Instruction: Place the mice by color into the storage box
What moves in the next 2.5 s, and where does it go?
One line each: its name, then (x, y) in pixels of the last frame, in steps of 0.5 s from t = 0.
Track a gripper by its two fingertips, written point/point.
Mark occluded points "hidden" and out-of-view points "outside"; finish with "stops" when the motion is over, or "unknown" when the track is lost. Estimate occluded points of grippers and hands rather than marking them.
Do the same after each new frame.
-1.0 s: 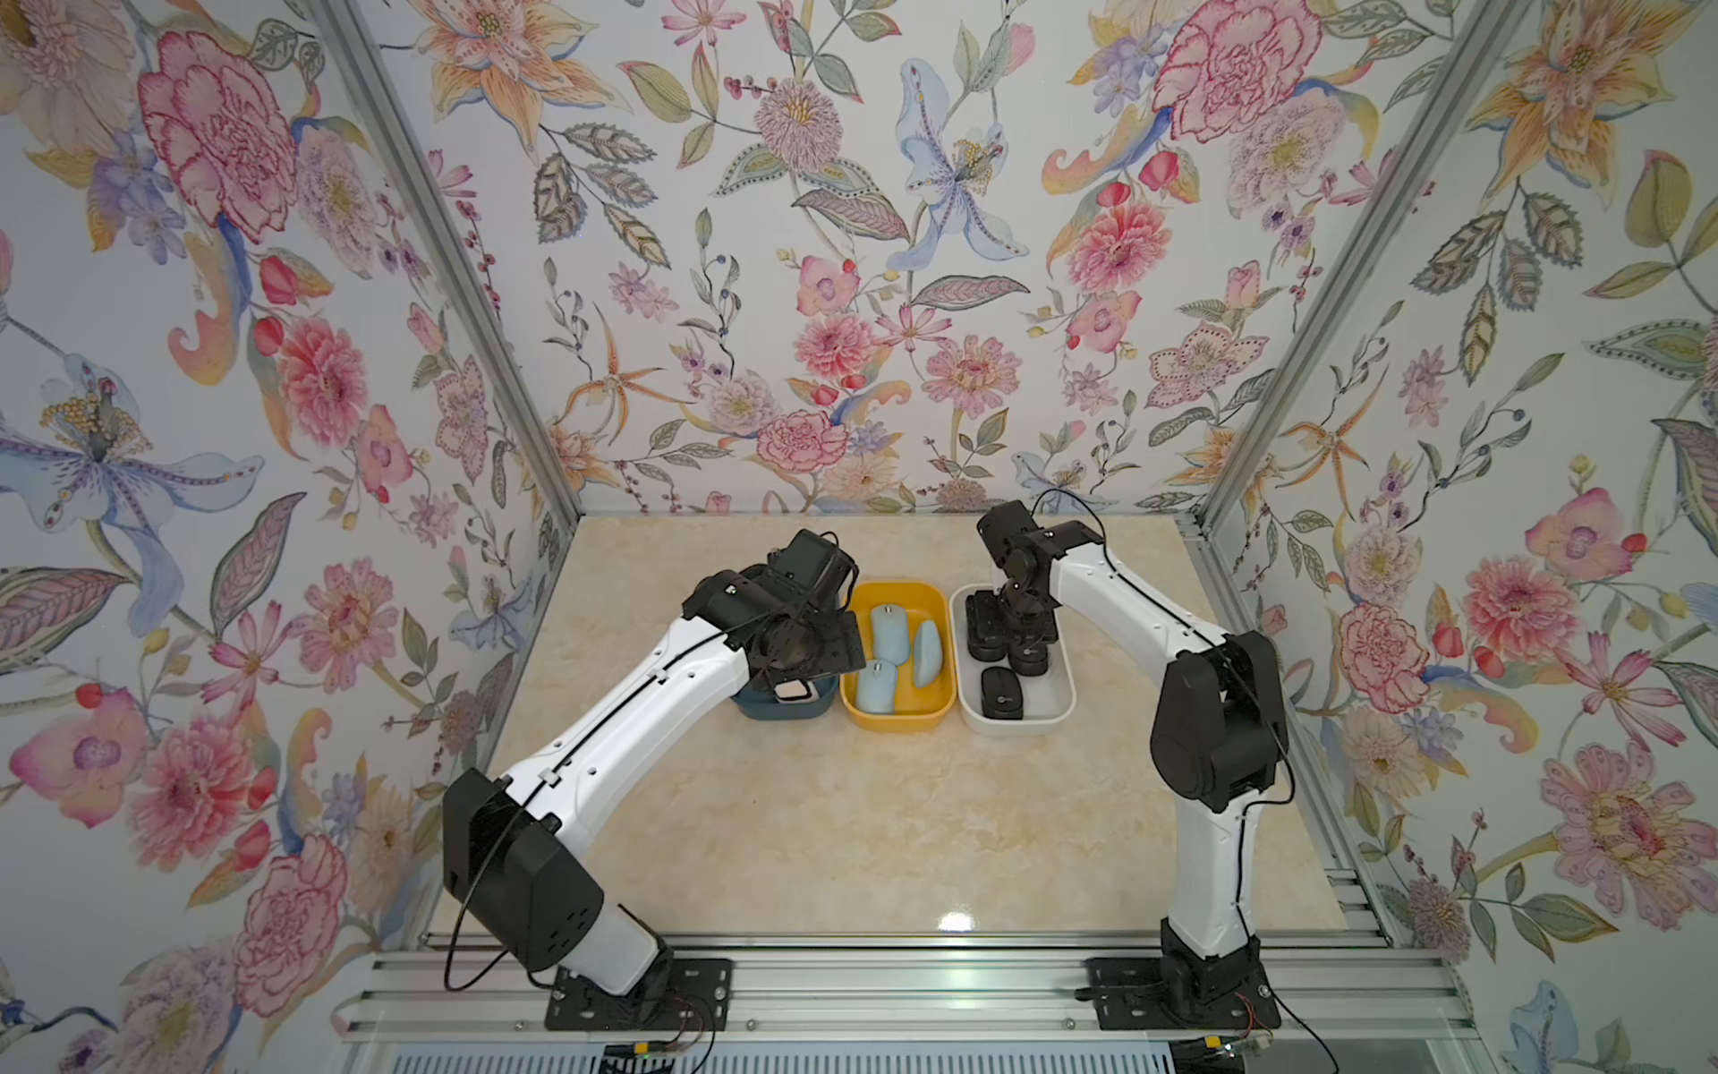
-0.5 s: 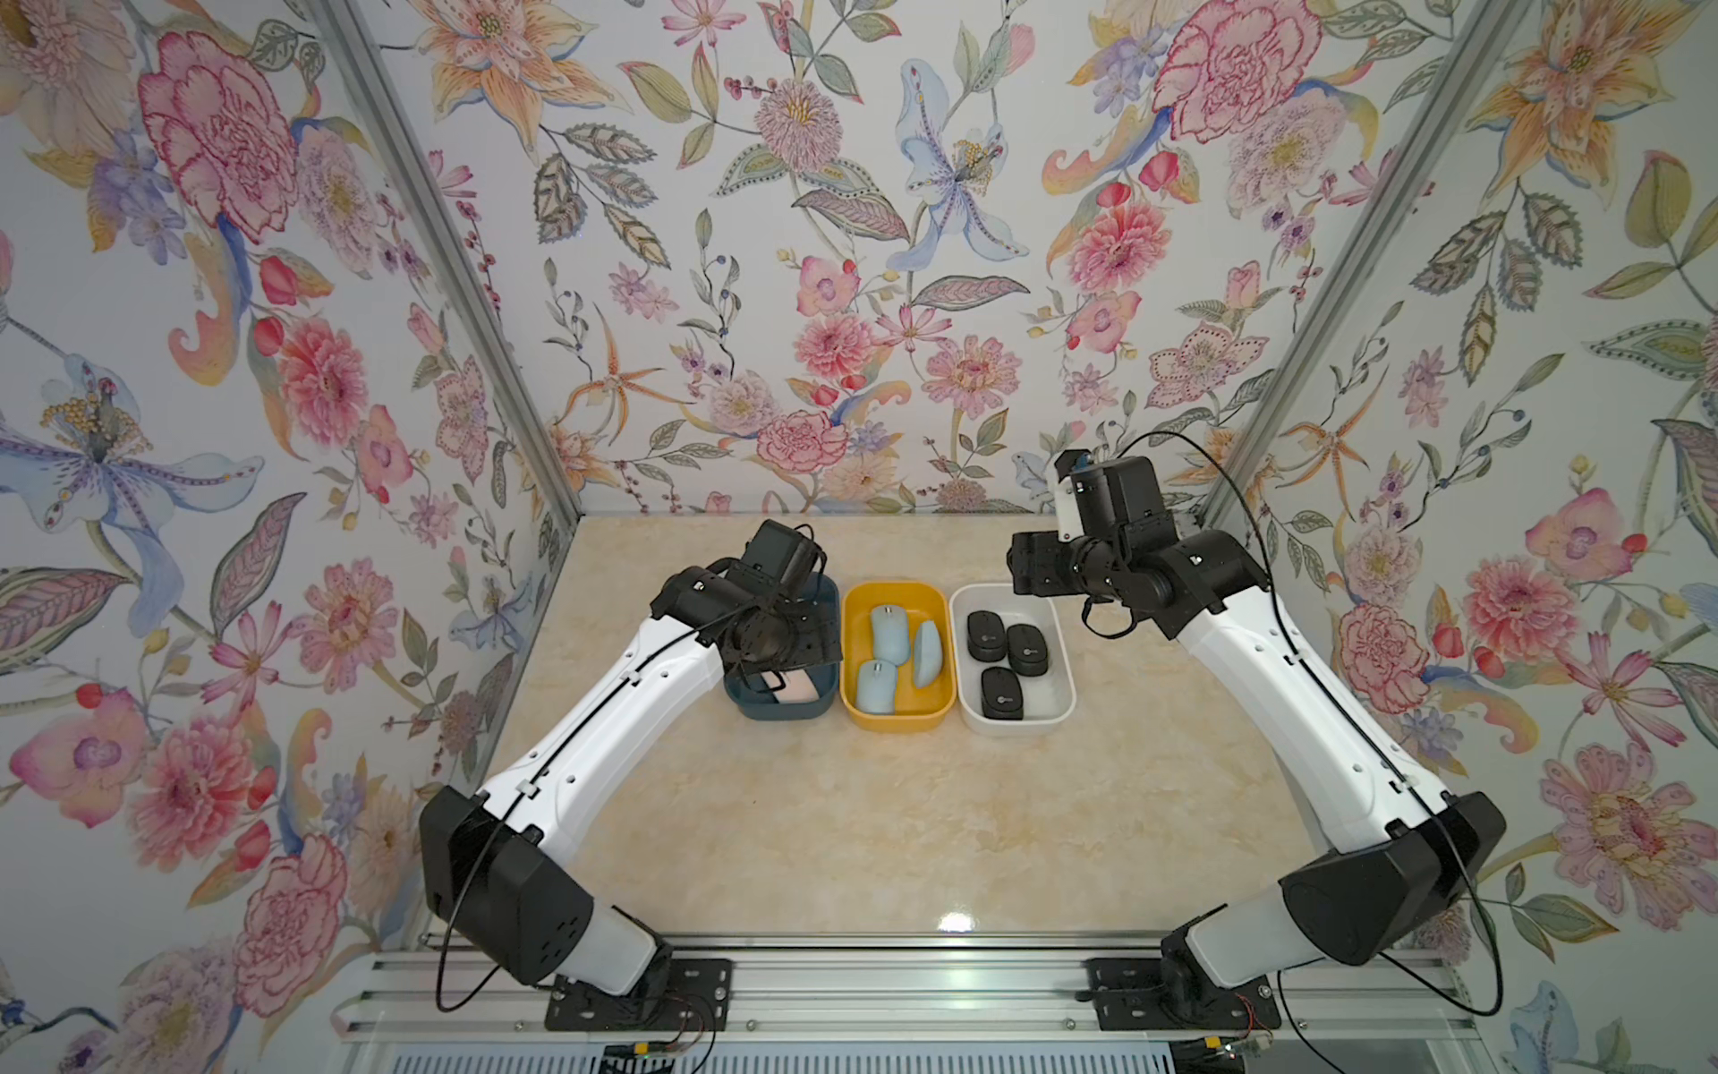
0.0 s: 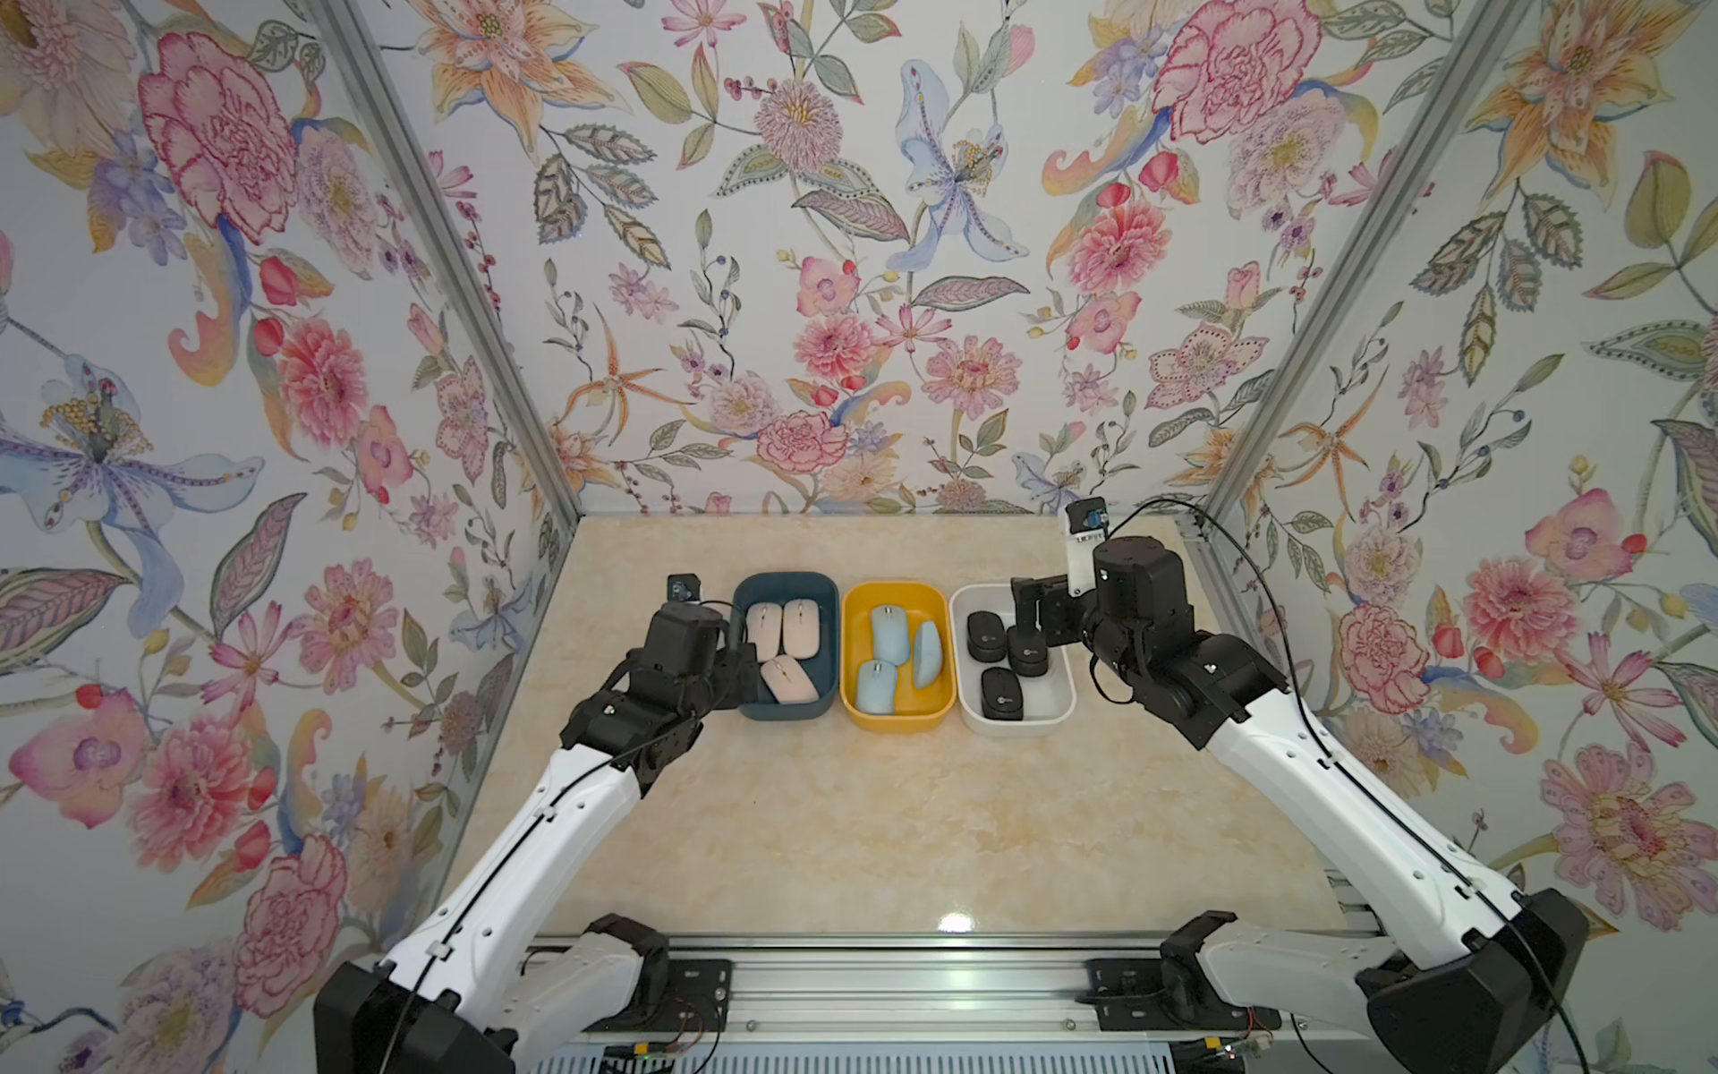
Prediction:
robot's left gripper: (668, 658)/(744, 655) (618, 667)/(690, 664) (628, 663)/(696, 666) stops
robot's right gripper: (1014, 582)/(1090, 568) (1032, 602)/(1105, 592) (1046, 599)/(1121, 589) (1081, 625)/(1155, 621) (1114, 666)/(1184, 671) (1096, 667)/(1162, 669)

